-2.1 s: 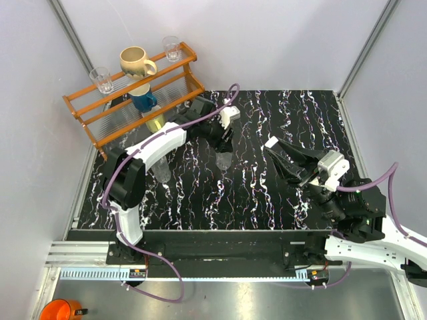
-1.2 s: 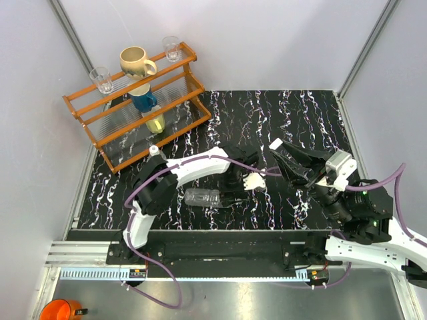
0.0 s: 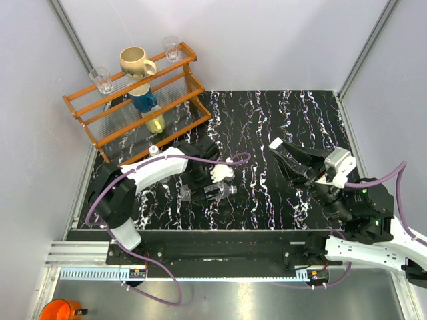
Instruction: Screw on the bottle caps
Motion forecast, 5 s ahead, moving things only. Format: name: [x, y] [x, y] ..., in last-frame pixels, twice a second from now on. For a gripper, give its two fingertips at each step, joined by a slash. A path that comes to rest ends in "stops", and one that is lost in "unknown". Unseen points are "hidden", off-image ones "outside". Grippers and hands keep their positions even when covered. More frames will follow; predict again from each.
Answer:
clear plastic bottle: [208, 192] [209, 194] [209, 194] [208, 194] [201, 181] [189, 183] [186, 182] stops
white and blue bottle cap: [276, 143] [273, 143] [276, 149] [281, 158] [261, 179] [234, 197] [226, 193] [221, 180] [217, 178] stops
left gripper: [199, 202]/[197, 186] [199, 204]/[196, 188] [199, 205]/[195, 188] [198, 205]/[194, 188] [189, 193]/[185, 175] [176, 195]/[173, 176] [173, 195]/[169, 175] stops
right gripper: [280, 140]/[271, 149] [278, 139]/[269, 148] [281, 146]/[272, 154] [285, 155]/[277, 163] [264, 175]/[258, 184] [237, 192]/[233, 203] [229, 188]/[226, 199] [224, 175]/[221, 185] [220, 174]/[217, 184] stops

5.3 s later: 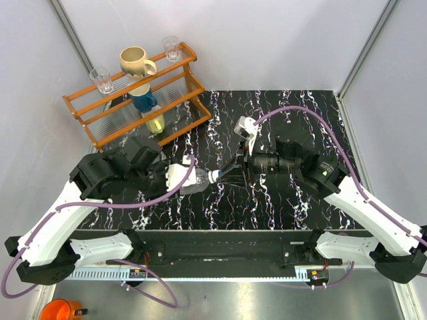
clear plastic bottle: [183, 183] [183, 185] [178, 187] [175, 187] [173, 185] [171, 183] [170, 181] [167, 178] [159, 173] [155, 170] [159, 172]
white and blue bottle cap: [216, 176] [215, 175] [209, 176] [208, 182] [207, 182] [206, 181] [206, 180] [202, 179] [194, 174] [191, 170] [193, 169]
left gripper: [172, 197]/[167, 177] [178, 197]/[171, 178] [174, 199]/[167, 179] [168, 199]/[166, 178] [166, 197]/[164, 176] [163, 195]/[163, 173] [161, 192]/[161, 171] [156, 189]/[157, 168] [148, 183]/[149, 162] [145, 180]/[146, 159] [149, 184]/[147, 162]
right gripper: [218, 171]/[216, 181] [218, 170]/[215, 179] [212, 172]/[210, 181] [211, 177]/[209, 187] [210, 177]/[208, 187] [209, 177]/[206, 186] [208, 175]/[206, 184] [205, 175]/[202, 183] [197, 170]/[195, 178] [193, 166]/[191, 174] [195, 165]/[194, 172]

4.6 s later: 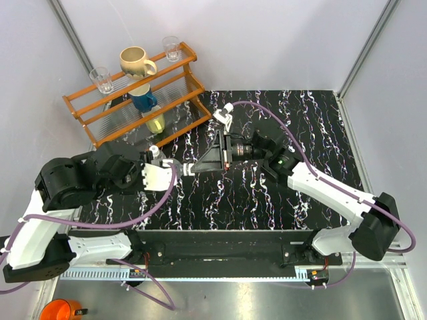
clear plastic bottle: [155, 169] [160, 173] [173, 180] [195, 179] [196, 186] [204, 188] [204, 186] [204, 184] stops
white and blue bottle cap: [190, 169] [194, 169] [207, 176] [228, 173] [225, 173] [231, 168] [230, 165] [230, 161] [228, 160] stops
left gripper: [145, 180]/[145, 159] [151, 185]/[148, 164] [163, 193]/[160, 171] [185, 192]/[182, 171] [188, 202]/[178, 181] [196, 211]/[183, 188] [197, 209]/[183, 186] [197, 208]/[183, 185] stops
right gripper: [193, 165]/[191, 173] [196, 165]/[195, 172] [197, 166]/[197, 172] [200, 153]/[199, 159] [232, 132]/[230, 142] [254, 143]/[258, 188] [226, 139]/[236, 174] [228, 141]/[241, 177] [224, 138]/[237, 172] [218, 140]/[230, 170] [219, 146]/[227, 169]

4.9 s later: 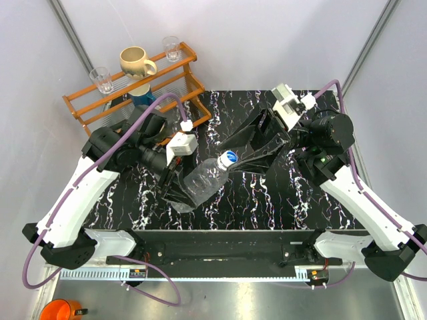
clear plastic bottle: [202, 183] [201, 178] [200, 169] [196, 157] [192, 150] [195, 154] [199, 161] [197, 174] [196, 177] stops
white and blue bottle cap: [228, 159] [227, 153] [225, 143] [218, 129] [213, 122] [213, 125] [214, 130] [212, 141] [212, 143] [211, 145] [210, 146]
left gripper: [195, 207]/[181, 183] [196, 202]/[181, 178] [197, 193]/[182, 169] [196, 179]/[181, 159] [196, 171]/[179, 153] [198, 177]/[180, 159] [201, 186]/[181, 167] [196, 201]/[180, 180] [194, 204]/[178, 183] stops
right gripper: [219, 147]/[228, 169] [220, 144]/[225, 162] [220, 135]/[221, 150] [215, 121]/[212, 133] [210, 114]/[205, 128] [216, 117]/[210, 137] [226, 124]/[218, 151] [214, 131]/[216, 174] [207, 126]/[217, 162] [196, 129]/[216, 159] [202, 136]/[223, 160]

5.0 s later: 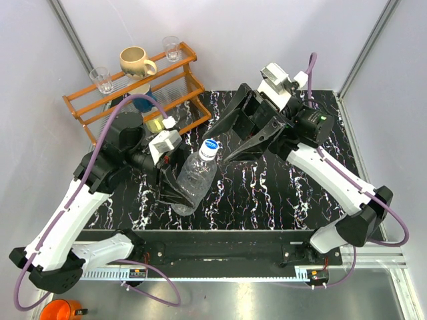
clear plastic bottle: [194, 179] [194, 179] [195, 177] [196, 172] [195, 160] [192, 148] [190, 144] [187, 140] [195, 168] [198, 175] [199, 174]
white and blue bottle cap: [210, 147] [210, 147] [209, 146] [210, 141] [209, 128] [206, 117] [202, 114] [199, 110] [208, 137] [211, 144] [212, 143]
left gripper: [193, 207]/[176, 185] [193, 206]/[176, 185] [194, 204]/[177, 183] [196, 198]/[178, 178] [198, 185]/[179, 166] [197, 171]/[177, 155] [194, 165]/[175, 150] [192, 159]/[174, 146] [196, 190]/[180, 171] [198, 199]/[182, 179] [200, 198]/[183, 178]
right gripper: [203, 137]/[224, 161] [202, 138]/[220, 157] [202, 138]/[216, 153] [202, 134]/[213, 147] [205, 120]/[210, 134] [209, 110]/[207, 125] [215, 111]/[206, 129] [222, 112]/[206, 133] [214, 120]/[215, 143] [210, 125]/[217, 146] [209, 128]/[217, 146]

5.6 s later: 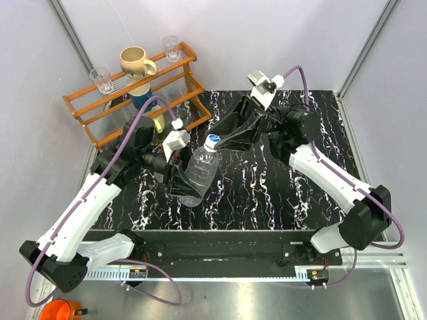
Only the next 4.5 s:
clear plastic bottle: [199, 172] [197, 164] [195, 155] [187, 146] [186, 147] [188, 148] [192, 158] [191, 180] [191, 182] [190, 184]
white and blue bottle cap: [213, 141] [208, 133] [203, 126] [194, 118] [199, 121] [203, 123] [205, 134] [199, 151] stops
left gripper: [201, 197]/[183, 177] [201, 185]/[183, 168] [201, 174]/[182, 159] [193, 161]/[176, 150] [189, 162]/[174, 149] [188, 164]/[175, 149] [194, 177]/[177, 161] [193, 204]/[176, 185] [192, 206]/[176, 187] [191, 209]/[175, 188]
right gripper: [207, 133]/[216, 147] [206, 126]/[209, 139] [204, 119]/[202, 132] [197, 114]/[190, 123] [202, 119]/[194, 125] [211, 120]/[201, 129] [232, 129]/[219, 156] [210, 151]/[212, 193] [201, 149]/[207, 184] [192, 146]/[202, 175]

